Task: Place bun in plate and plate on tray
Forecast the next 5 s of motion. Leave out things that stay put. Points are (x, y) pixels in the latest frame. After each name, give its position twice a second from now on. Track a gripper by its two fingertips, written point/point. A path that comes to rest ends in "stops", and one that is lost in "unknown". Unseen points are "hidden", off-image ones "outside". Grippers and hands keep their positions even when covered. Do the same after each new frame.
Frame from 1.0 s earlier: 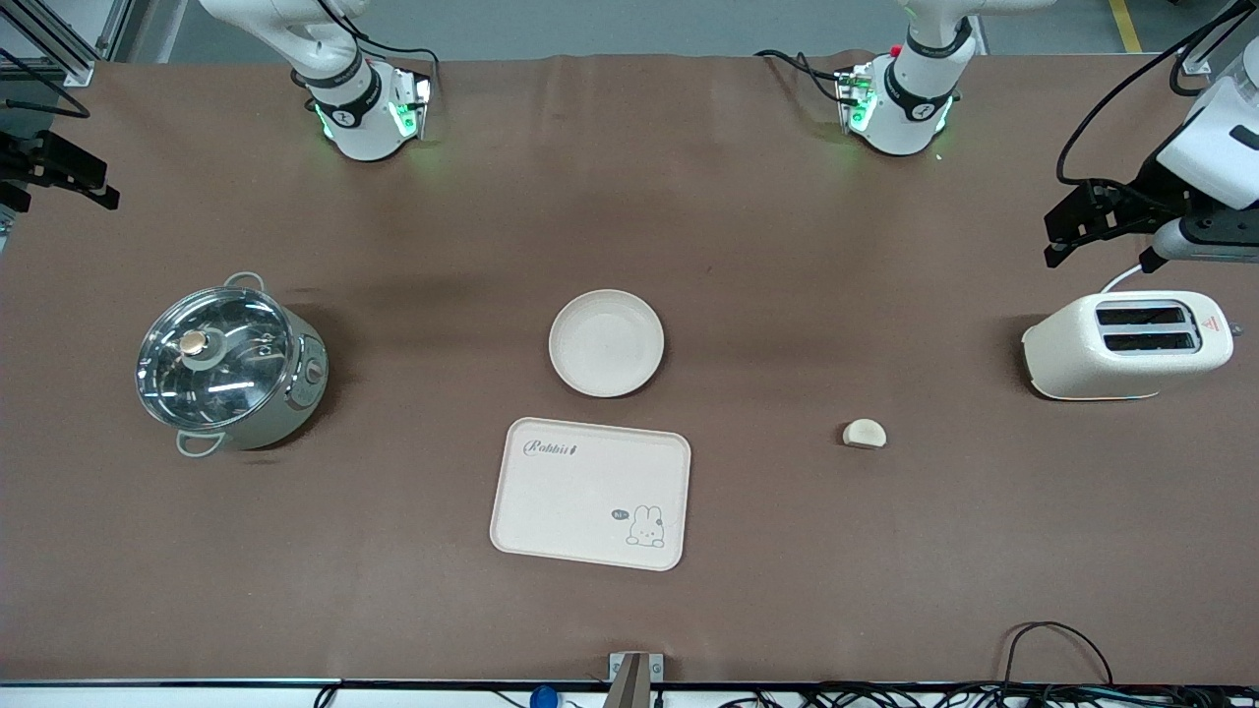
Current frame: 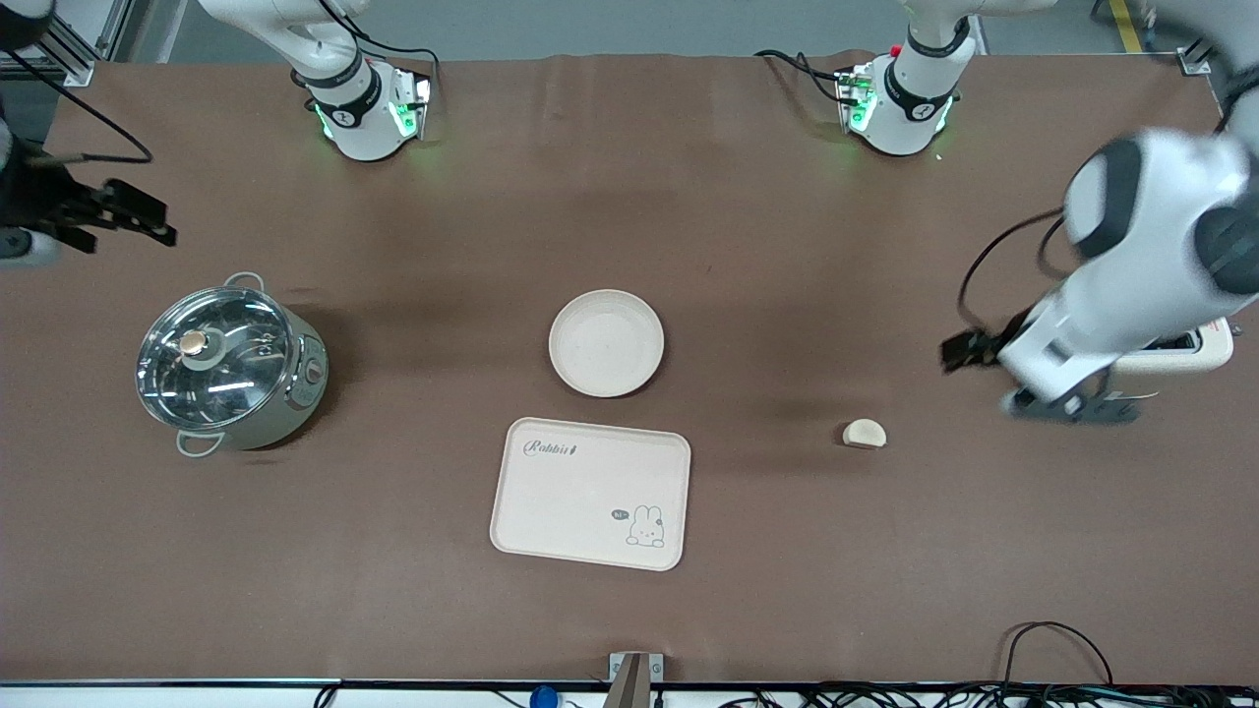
small pale bun: (864, 433) hidden hidden hidden hidden hidden hidden (626, 370) (636, 377) (638, 418) (626, 468)
round cream plate: (606, 342) (606, 342) (606, 342) (606, 342) (606, 342) (606, 342) (607, 342) (609, 342) (608, 357) (614, 400) (600, 450)
robot's left gripper: (950, 364)/(1019, 369) (840, 446)/(894, 449) (841, 441)/(882, 442) (847, 444)/(855, 444) (760, 409)/(768, 408) (654, 372)/(660, 369) (617, 378)/(632, 369) (630, 397)/(678, 377) (802, 429)/(867, 430) (971, 346)/(1053, 351) (1013, 272)/(1104, 277)
robot's right gripper: (95, 245)/(169, 238) (230, 305)/(288, 295) (355, 325)/(405, 314) (467, 333)/(512, 327) (529, 329)/(572, 324) (544, 337)/(573, 335) (555, 339)/(564, 338) (559, 340)/(564, 340) (553, 355)/(555, 355) (558, 398)/(561, 398) (535, 450)/(538, 450)

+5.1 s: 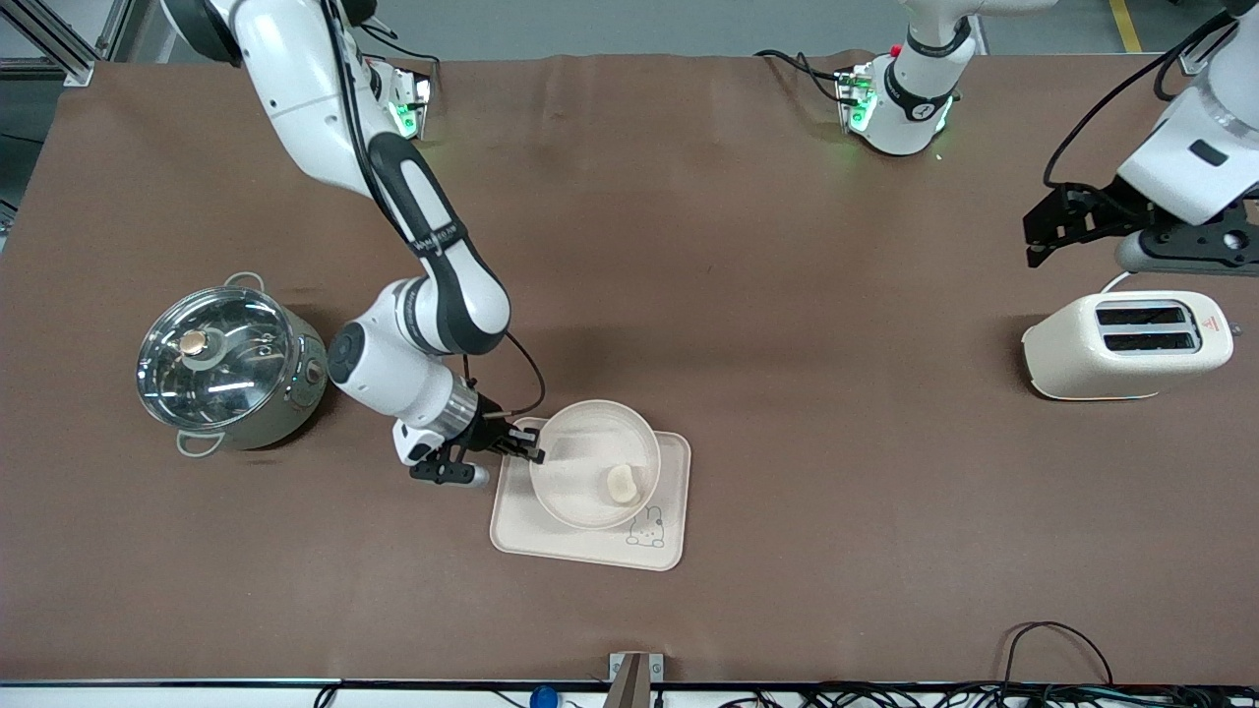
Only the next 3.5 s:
small pale bun: (622, 482) (621, 494) (620, 506) (620, 517) stops
round cream plate: (594, 464) (594, 475) (594, 487) (594, 498) stops
robot's right gripper: (538, 460)/(541, 460) (541, 487)/(543, 487) (528, 487)/(549, 489) (506, 465)/(544, 471) (397, 422)/(443, 433) (266, 354)/(325, 360) (141, 269)/(207, 274) (43, 223)/(127, 225)

